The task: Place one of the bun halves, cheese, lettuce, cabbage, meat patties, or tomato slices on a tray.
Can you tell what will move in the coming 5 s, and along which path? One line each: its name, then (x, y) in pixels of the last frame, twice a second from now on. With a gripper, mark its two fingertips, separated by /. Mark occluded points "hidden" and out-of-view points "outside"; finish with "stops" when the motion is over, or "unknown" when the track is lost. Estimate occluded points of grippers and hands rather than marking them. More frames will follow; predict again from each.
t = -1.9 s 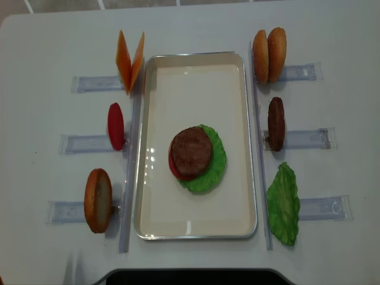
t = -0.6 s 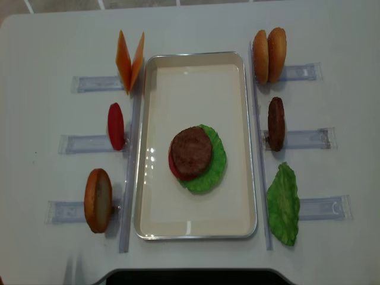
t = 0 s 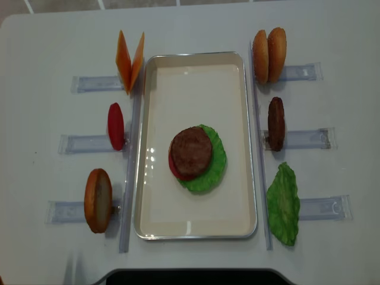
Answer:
orange cheese slice: (137, 62) (137, 62) (137, 62) (137, 62) (137, 62) (137, 62) (137, 62) (137, 62) (137, 62) (137, 63) (154, 57)
black robot gripper: outside outside outside outside (10, 86)/(37, 81) (59, 25)/(81, 20) (102, 28)/(124, 23) (115, 54)/(136, 49) (123, 60)/(143, 55) (130, 62)/(150, 57) (151, 57)/(167, 52)

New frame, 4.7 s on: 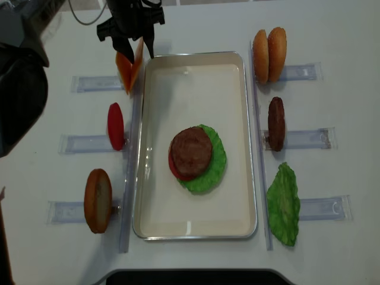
orange cheese slice: (137, 63) (165, 54) (193, 44) (212, 40) (199, 54) (199, 95) (200, 132) (197, 144) (193, 149) (191, 152) (190, 154)
black robot gripper: (133, 64)/(153, 58) (161, 53)/(174, 49) (189, 43)/(196, 39) (208, 38)/(211, 34) (194, 53)/(197, 49) (192, 97)/(195, 93) (193, 134)/(196, 130) (190, 144)/(193, 141) (179, 145)/(185, 141) (152, 128)/(168, 124) (126, 112)/(149, 109)

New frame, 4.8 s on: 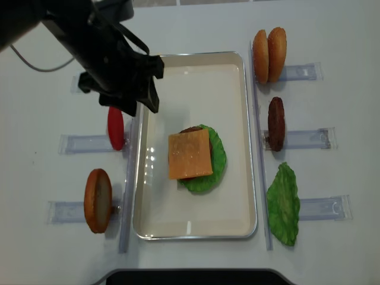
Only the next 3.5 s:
black robot gripper: (134, 116)/(157, 113) (109, 104)/(133, 101) (65, 97)/(90, 94) (8, 111)/(34, 105) outside outside outside outside

